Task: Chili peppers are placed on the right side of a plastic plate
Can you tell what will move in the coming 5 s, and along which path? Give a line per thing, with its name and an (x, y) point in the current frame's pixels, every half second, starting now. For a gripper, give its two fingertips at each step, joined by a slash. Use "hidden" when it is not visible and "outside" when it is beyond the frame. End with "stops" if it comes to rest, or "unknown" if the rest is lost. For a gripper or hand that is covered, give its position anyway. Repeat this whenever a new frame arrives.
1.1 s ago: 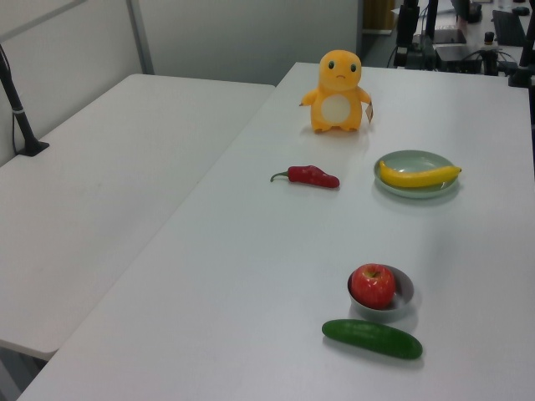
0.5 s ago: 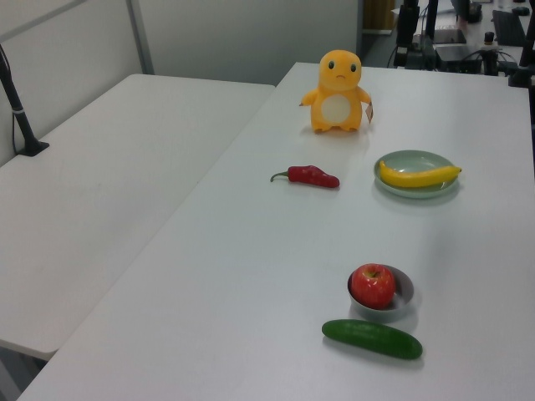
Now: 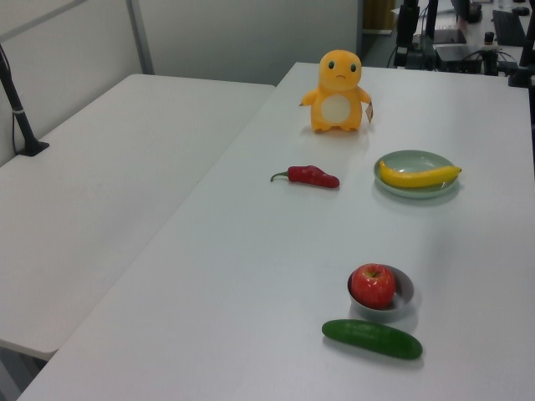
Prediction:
red chili pepper: (310, 176) (310, 176) (310, 176) (310, 176) (310, 176) (310, 176) (310, 176) (310, 176) (309, 175) (314, 158) (336, 127)
gripper: (402, 52)/(398, 65) (402, 53)/(398, 66) (386, 57)/(381, 70) (347, 83)/(337, 97) (336, 123)/(325, 138) (330, 143)/(319, 159) (323, 154)/(312, 171) (318, 165)/(309, 179) (316, 171)/(311, 177) (314, 155)/(308, 161) (343, 118)/(338, 124)

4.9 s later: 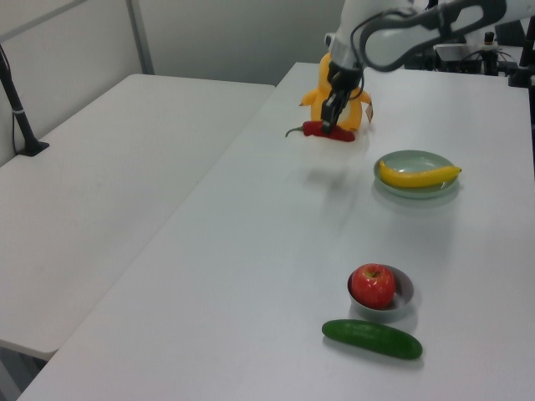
red chili pepper: (325, 130) (371, 116) (407, 119) (427, 126) (436, 140) (438, 149) stops
gripper: (333, 125)/(328, 131) (375, 111)/(371, 117) (409, 113)/(407, 119) (429, 121)/(428, 126) (440, 134)/(440, 140) (442, 134)/(441, 141) (440, 114)/(438, 125) (430, 57)/(416, 67) (423, 26)/(402, 33) (424, 23)/(403, 30) (422, 34)/(405, 42)

